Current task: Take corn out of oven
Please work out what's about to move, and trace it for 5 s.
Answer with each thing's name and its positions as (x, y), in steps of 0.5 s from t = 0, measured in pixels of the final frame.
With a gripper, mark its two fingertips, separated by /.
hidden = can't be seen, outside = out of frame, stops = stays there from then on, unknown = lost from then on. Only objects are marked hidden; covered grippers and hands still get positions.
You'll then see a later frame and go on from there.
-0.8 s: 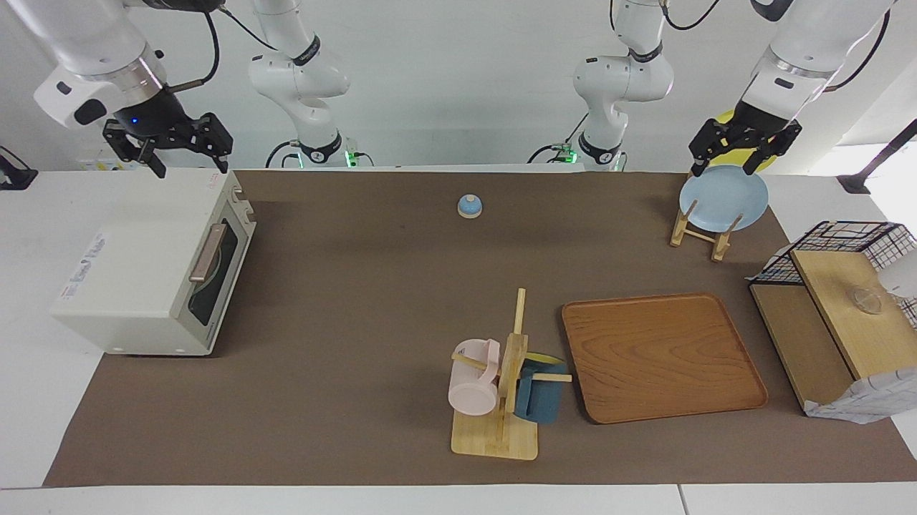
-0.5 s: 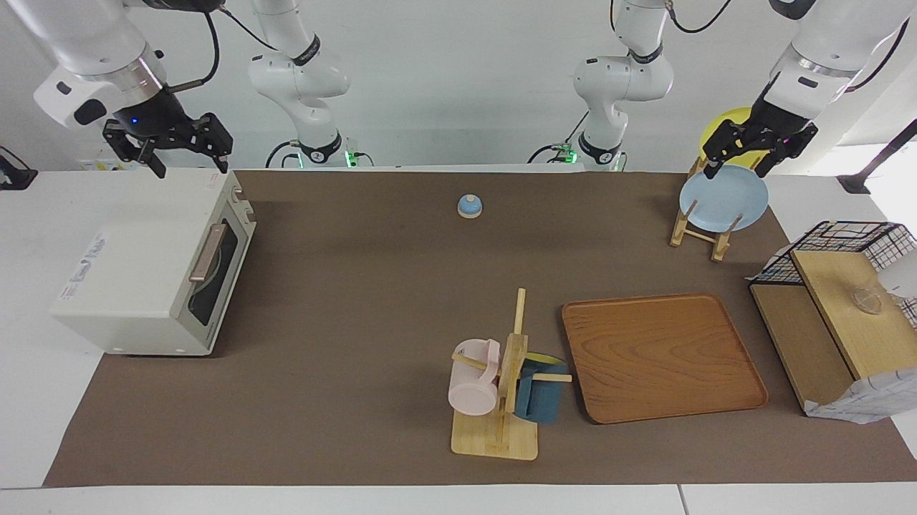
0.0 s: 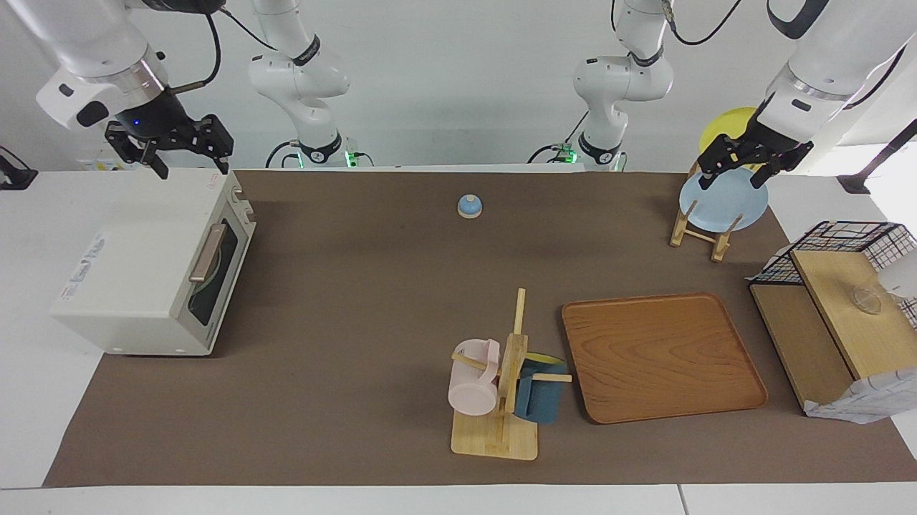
toaster oven door: (218, 273) (218, 273) (218, 273) (218, 273) (225, 274) (246, 282) (260, 291) stops
robot's right gripper: (167, 174)/(223, 170) (199, 205)/(210, 204) (205, 236)/(205, 236) (208, 249)/(208, 249) (224, 255)/(224, 255) (289, 294)/(290, 294) (305, 312)/(305, 312) (326, 302)/(343, 301) (266, 269)/(294, 270) (248, 273)/(275, 274) (252, 275)/(256, 274)

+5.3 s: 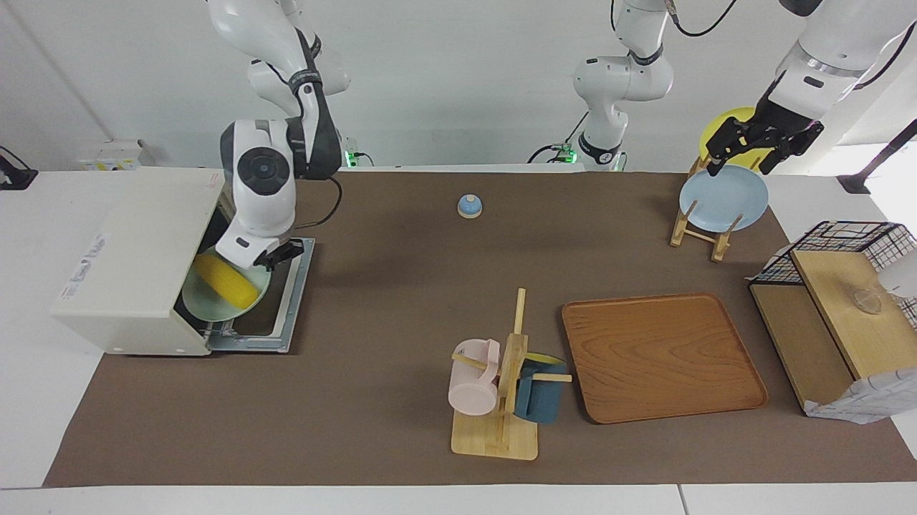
toaster oven door: (262, 293) (262, 293) (262, 293) (262, 293) (262, 293) (262, 293) (262, 293) (262, 293) (242, 281) (224, 274) (218, 273)
pale green plate: (226, 283) (343, 268) (473, 278) (491, 283) stops
yellow corn cob: (225, 280) (344, 268) (475, 278) (494, 280) (494, 280) (494, 280) (494, 280) (498, 282) (580, 300) (650, 329) (662, 353)
robot's left gripper: (715, 171)/(764, 169) (715, 171)/(764, 169) (715, 171)/(764, 169) (713, 167)/(761, 165) (671, 197)/(712, 190) (543, 251)/(575, 235) (491, 277)/(522, 261) (485, 289)/(510, 275) (558, 305)/(578, 296) (659, 340)/(683, 337) (655, 318)/(698, 312)
robot's right gripper: (266, 268)/(268, 268) (388, 262)/(389, 262) (511, 271)/(512, 271) (531, 274)/(545, 274) (445, 259)/(469, 260) (351, 279)/(352, 279) (315, 288)/(315, 288) (305, 291)/(306, 291) (279, 272)/(279, 272) (213, 249)/(214, 249) (194, 240)/(230, 237)

